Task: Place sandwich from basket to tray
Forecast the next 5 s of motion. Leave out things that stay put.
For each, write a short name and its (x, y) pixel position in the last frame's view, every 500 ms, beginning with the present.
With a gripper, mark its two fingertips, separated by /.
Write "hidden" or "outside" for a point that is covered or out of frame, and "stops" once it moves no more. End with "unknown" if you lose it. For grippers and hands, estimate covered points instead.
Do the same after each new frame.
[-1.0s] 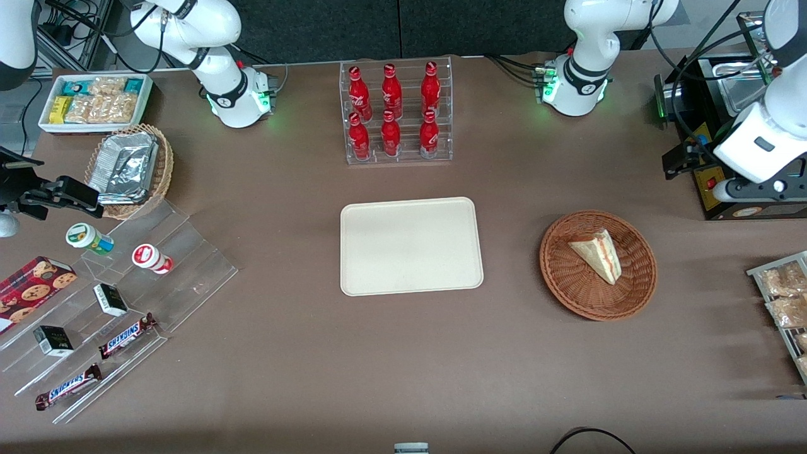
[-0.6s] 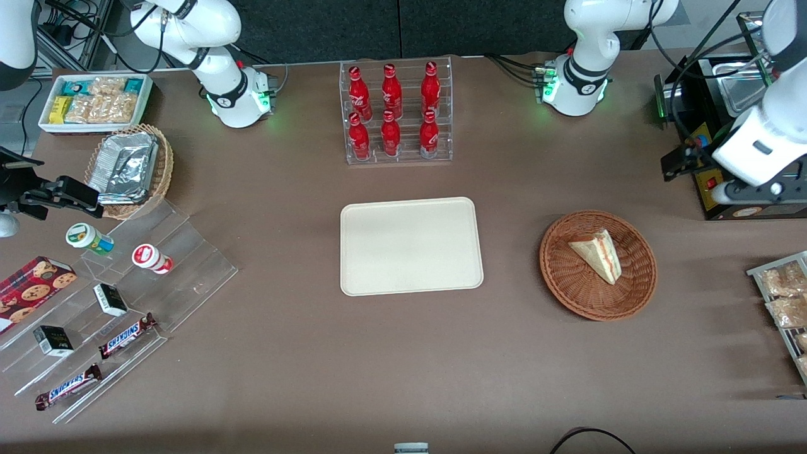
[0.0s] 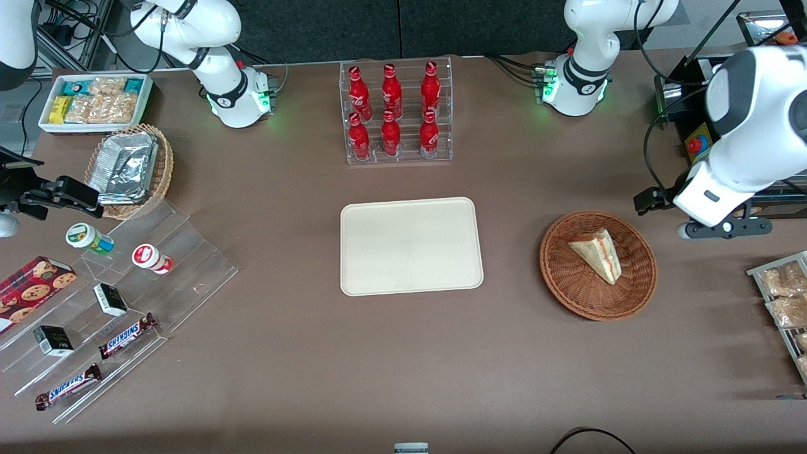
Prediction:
triangular sandwich: (598, 255) (598, 255) (598, 255) (598, 255) (598, 255) (594, 257) (581, 254) (519, 256) (454, 256) (425, 255) (420, 252)
gripper: (641, 212)/(686, 208) (623, 238)/(659, 225) (607, 256)/(634, 235) (591, 258)/(616, 237) (587, 253)/(604, 239) (587, 248)/(595, 243) (582, 241)/(587, 238) (513, 237)/(520, 235) (449, 239)/(455, 238) (422, 238)/(428, 238) (419, 239)/(424, 239)

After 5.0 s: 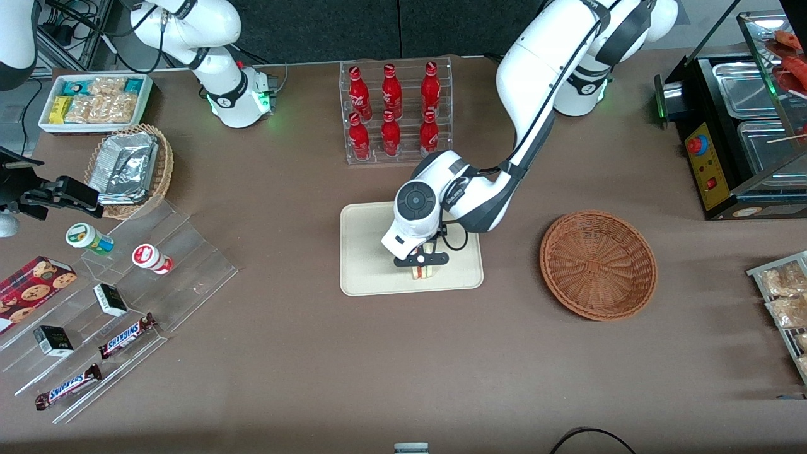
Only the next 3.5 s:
gripper: (419, 239)/(424, 239) (408, 240)/(433, 238) (404, 249)/(438, 246) (441, 262)/(480, 264) (533, 272)/(576, 273) (605, 258)/(650, 261) (643, 214)/(691, 215) (663, 169)/(715, 169)

